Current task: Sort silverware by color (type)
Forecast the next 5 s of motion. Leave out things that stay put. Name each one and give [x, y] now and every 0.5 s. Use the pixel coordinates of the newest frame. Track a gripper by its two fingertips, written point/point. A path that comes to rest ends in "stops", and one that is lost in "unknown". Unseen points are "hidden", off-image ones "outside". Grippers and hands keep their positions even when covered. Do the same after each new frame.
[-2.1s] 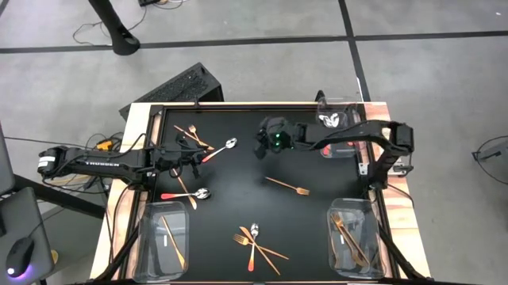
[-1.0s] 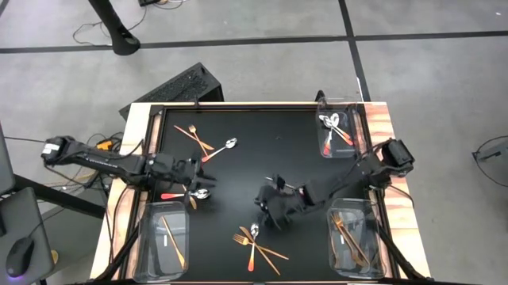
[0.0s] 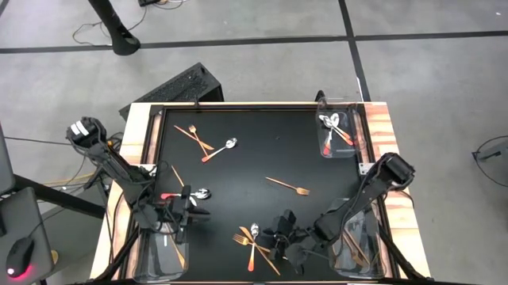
gold knife: [260, 249] [260, 249] [260, 247] [264, 242] [270, 236] [273, 236] [276, 237] [278, 238] [275, 229] [265, 208] [249, 201]
gold fork: [259, 247] [259, 247] [260, 245] [262, 238] [266, 231] [266, 229] [266, 229] [266, 229] [268, 228] stops
silver spoon with red handle: [253, 246] [253, 246] [254, 244] [255, 239] [256, 235] [257, 233] [257, 232] [257, 231] [257, 222] stops
robot's left gripper: [209, 215]/[209, 220] [210, 212]/[210, 216] [210, 211]/[210, 215] [210, 211]/[210, 215] [210, 210]/[210, 214] [210, 211]/[210, 215] [210, 210]/[210, 214] [210, 210]/[210, 214] [210, 208]/[210, 212] [215, 191]/[217, 200] [228, 188]/[227, 199]
robot's right gripper: [261, 241]/[264, 234] [258, 250]/[260, 244] [261, 250]/[263, 244] [263, 240]/[264, 239] [270, 228]/[272, 225] [277, 225]/[279, 222] [281, 229]/[282, 226] [282, 234]/[284, 228] [280, 230]/[281, 227] [269, 200]/[269, 199] [245, 197]/[245, 196]

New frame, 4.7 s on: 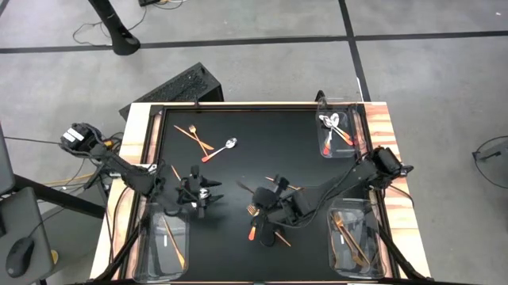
gold knife: [260, 196] [242, 203] [240, 201] [238, 198] [237, 195] [236, 191] [234, 177] [217, 176] [195, 178] [179, 179] [172, 183]
robot's left gripper: [222, 186]/[224, 197] [230, 184]/[229, 196] [230, 191]/[227, 203] [232, 185]/[229, 195] [233, 187]/[230, 195] [233, 184]/[233, 184] [235, 170]/[235, 170] [225, 160]/[225, 160] [200, 164]/[200, 164] [183, 183]/[183, 183] [176, 181]/[176, 181]
robot's right gripper: [256, 194]/[256, 194] [234, 206]/[234, 205] [235, 203]/[235, 202] [235, 199]/[235, 198] [235, 194]/[235, 194] [235, 193]/[234, 193] [232, 176]/[232, 172] [237, 174]/[239, 169] [237, 171]/[240, 167] [238, 169]/[240, 165] [238, 167]/[240, 162]

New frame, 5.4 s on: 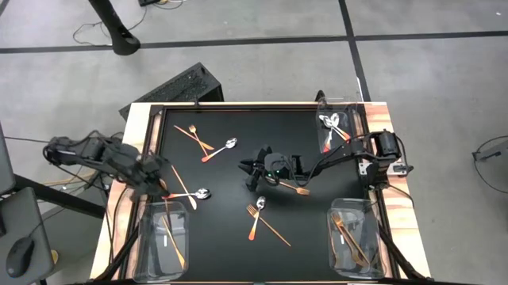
gold knife: [166, 203] [166, 224] [168, 228] [171, 233] [174, 236] stops
robot's left gripper: [169, 196]/[169, 196] [169, 213]/[169, 213] [173, 221]/[172, 226] [173, 225]/[169, 231] [177, 213]/[175, 220] [183, 210]/[181, 218] [181, 226]/[177, 234] [183, 223]/[181, 231] [163, 233]/[162, 238] [184, 207]/[184, 210] [208, 166]/[208, 169]
robot's right gripper: [238, 167]/[240, 162] [239, 164]/[242, 160] [239, 152]/[242, 149] [236, 144]/[243, 139] [231, 143]/[239, 139] [231, 143]/[238, 140] [229, 153]/[233, 151] [235, 140]/[239, 137] [235, 133]/[238, 130] [247, 153]/[252, 148] [262, 163]/[266, 157]

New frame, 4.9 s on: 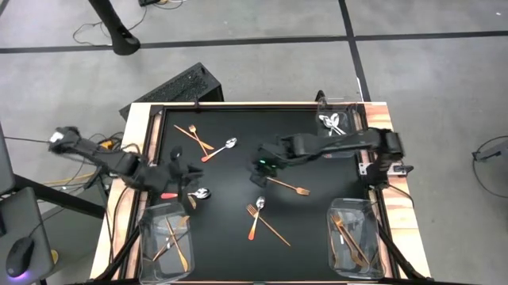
silver spoon with red handle: [220, 150] [220, 150] [219, 149] [220, 149] [230, 155] [234, 158] [234, 161] [228, 158] [230, 163] [238, 175] [241, 172]
robot's left gripper: [202, 172]/[203, 174] [220, 144]/[221, 146] [221, 145]/[223, 149] [224, 147]/[224, 148] [239, 154]/[239, 154] [240, 160]/[240, 160] [238, 162]/[238, 162] [228, 147]/[228, 147] [233, 165]/[233, 165] [237, 180]/[237, 180] [238, 180]/[238, 180]
robot's right gripper: [255, 165]/[259, 158] [271, 170]/[275, 165] [270, 167]/[274, 162] [269, 168]/[273, 163] [253, 163]/[258, 161] [245, 161]/[250, 158] [244, 163]/[248, 160] [243, 163]/[248, 160] [240, 163]/[243, 157] [241, 184]/[242, 176] [243, 185]/[244, 179]

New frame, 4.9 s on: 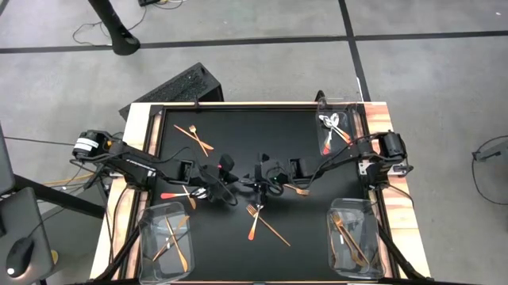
silver spoon with red handle: [239, 176] [251, 156] [290, 135] [328, 129] [337, 131] [340, 135] stops
robot's left gripper: [238, 180]/[238, 180] [239, 177]/[239, 177] [235, 165]/[235, 168] [234, 170]/[234, 173] [234, 170]/[234, 173] [233, 168]/[233, 171] [233, 173]/[233, 176] [229, 188]/[229, 192] [200, 180]/[201, 183] [193, 186]/[194, 189] [197, 200]/[196, 203]
robot's right gripper: [243, 186]/[244, 178] [245, 180]/[245, 179] [293, 147]/[293, 147] [324, 139]/[324, 139] [330, 137]/[332, 136] [313, 144]/[322, 138] [272, 161]/[278, 155] [243, 189]/[247, 180] [242, 207]/[244, 198] [240, 196]/[242, 187] [239, 192]/[242, 184]

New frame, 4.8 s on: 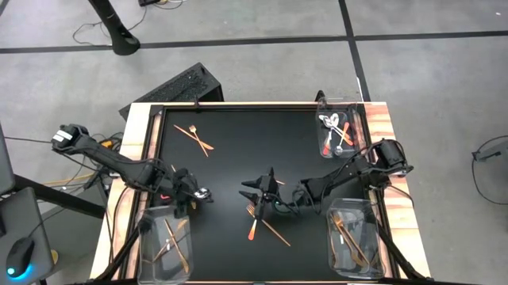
silver spoon with red handle: [187, 195] [187, 195] [187, 195] [187, 195] [186, 194] [183, 193] [181, 194] [184, 183] [219, 181] [233, 183] [234, 182]
robot's left gripper: [194, 200]/[194, 203] [204, 190]/[204, 194] [211, 188]/[210, 196] [207, 201]/[205, 210] [213, 182]/[213, 191] [207, 185]/[206, 194] [207, 182]/[207, 183] [207, 167]/[207, 167] [236, 160]/[236, 160] [242, 162]/[242, 162] [242, 162]/[242, 162]
robot's right gripper: [239, 192]/[242, 184] [239, 192]/[242, 184] [239, 192]/[242, 184] [239, 191]/[242, 183] [239, 191]/[242, 182] [239, 194]/[242, 185] [239, 193]/[242, 185] [239, 193]/[242, 185] [239, 181]/[243, 174] [235, 183]/[237, 174] [232, 178]/[232, 175]

